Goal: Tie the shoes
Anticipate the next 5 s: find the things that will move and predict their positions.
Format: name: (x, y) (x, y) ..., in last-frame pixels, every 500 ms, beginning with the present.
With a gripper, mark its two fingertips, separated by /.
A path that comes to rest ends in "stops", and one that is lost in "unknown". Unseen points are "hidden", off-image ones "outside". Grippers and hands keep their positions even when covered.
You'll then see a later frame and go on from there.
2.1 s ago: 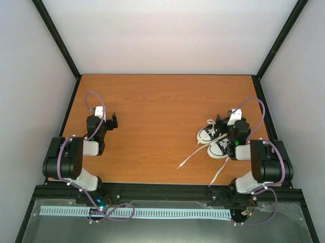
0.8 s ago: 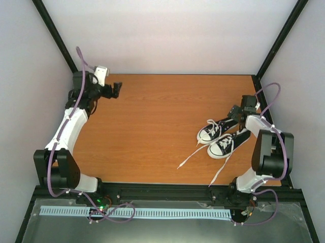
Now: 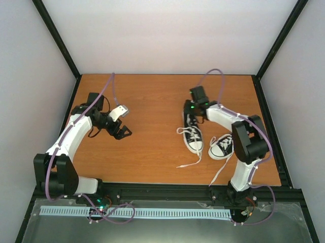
black sneaker with white laces: (192, 133) (157, 130) (149, 129) (149, 129) (149, 129) (149, 129) (149, 129) (149, 129) (149, 129) (150, 129) (154, 128)
robot's left gripper: (122, 123)/(132, 134) (126, 131)/(133, 141) (142, 148)/(141, 158) (148, 140)/(143, 155) (148, 142)/(146, 148) (148, 138)/(148, 138) (129, 116)/(129, 116) (112, 109)/(112, 109) (105, 108)/(106, 108) (133, 133)/(133, 133) (143, 130)/(143, 130)
robot's right gripper: (187, 107)/(189, 107) (150, 106)/(154, 107) (155, 110)/(169, 107) (163, 137)/(176, 133) (162, 154)/(173, 149) (154, 162)/(165, 154) (151, 165)/(156, 161) (186, 142)/(187, 142) (202, 123)/(203, 123) (198, 125)/(199, 125) (200, 125)/(201, 125)

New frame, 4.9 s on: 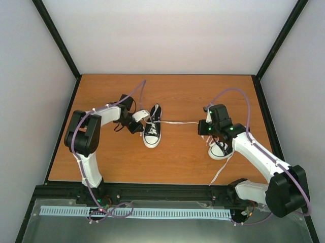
robot's left gripper: (143, 131)/(143, 131) (148, 133)/(148, 133) (137, 121)/(137, 121) (136, 131)/(136, 131) (137, 127)/(137, 127) (142, 108)/(142, 108) (143, 105)/(143, 105) (141, 112)/(145, 119) (148, 121)/(150, 130) (151, 125)/(151, 125) (152, 121)/(152, 121)
robot's right gripper: (199, 125)/(200, 125) (201, 124)/(202, 124) (168, 120)/(169, 120) (135, 117)/(136, 117) (135, 114)/(145, 113) (152, 115)/(157, 110) (142, 115)/(145, 111) (153, 108)/(153, 108) (156, 108)/(157, 108) (157, 107)/(158, 107) (158, 114)/(158, 114)

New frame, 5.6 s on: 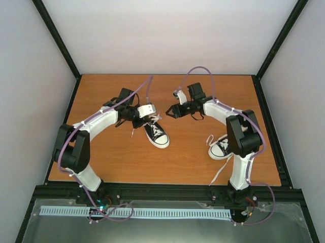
robot's left gripper: (151, 121)/(151, 121) (151, 120)/(151, 120) (150, 118)/(150, 118) (148, 118)/(148, 118) (148, 117)/(148, 117) (147, 117)/(147, 117) (147, 114)/(148, 121) (149, 121)/(149, 122) (149, 121)/(149, 121) (149, 120)/(149, 120) (148, 118)/(148, 118)
robot's right gripper: (166, 114)/(172, 112) (156, 119)/(161, 113) (154, 120)/(157, 114) (157, 121)/(161, 115) (153, 117)/(155, 112) (152, 118)/(153, 117) (153, 117)/(153, 117) (154, 116)/(156, 113) (152, 129)/(154, 123) (150, 121)/(152, 116) (150, 120)/(150, 119)

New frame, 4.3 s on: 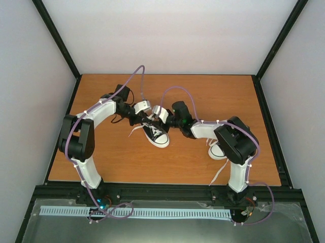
robot's left gripper: (149, 121)/(149, 121) (149, 119)/(149, 119) (148, 117)/(148, 117) (148, 121)/(148, 121) (148, 120)/(149, 122) (137, 119)/(140, 131) (134, 129)/(134, 129) (128, 126)/(128, 126) (144, 123)/(144, 123) (139, 120)/(139, 120) (104, 123)/(104, 123)
robot's right gripper: (150, 122)/(152, 117) (149, 119)/(150, 117) (150, 122)/(150, 121) (150, 124)/(150, 124) (151, 122)/(151, 122) (157, 124)/(158, 124) (162, 121)/(163, 121) (175, 117)/(176, 116) (171, 134)/(171, 133) (179, 130)/(180, 130) (185, 133)/(186, 133)

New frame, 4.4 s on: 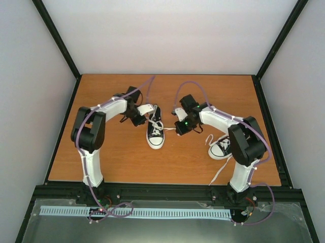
robot's left gripper: (143, 123)/(143, 123) (105, 121)/(105, 121) (98, 121)/(99, 121) (111, 120)/(111, 120) (127, 106)/(127, 106) (130, 106)/(130, 106) (148, 141)/(148, 141) (145, 120)/(145, 125) (152, 111)/(153, 117) (154, 114)/(154, 114) (153, 114)/(153, 114)
robot's right gripper: (177, 132)/(177, 132) (185, 134)/(186, 134) (186, 132)/(187, 132) (178, 134)/(184, 132) (151, 127)/(158, 114) (148, 118)/(149, 115) (152, 112)/(152, 112) (154, 114)/(154, 113) (154, 114)/(154, 113) (154, 115)/(154, 114) (159, 119)/(163, 112)

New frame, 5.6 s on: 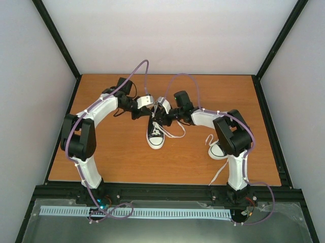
robot's left gripper: (152, 114)/(152, 114) (152, 111)/(153, 118) (154, 115)/(154, 116) (152, 116)/(152, 116) (152, 117)/(152, 117) (151, 121)/(151, 121) (151, 120)/(151, 121) (151, 120)/(151, 121) (152, 118)/(152, 118) stops
robot's right gripper: (152, 120)/(154, 117) (152, 119)/(152, 118) (151, 120)/(152, 119) (160, 116)/(167, 111) (181, 130)/(186, 128) (187, 109)/(188, 108) (141, 96)/(142, 95) (142, 103)/(149, 101) (155, 119)/(158, 114) (151, 122)/(153, 116) (151, 120)/(151, 119)

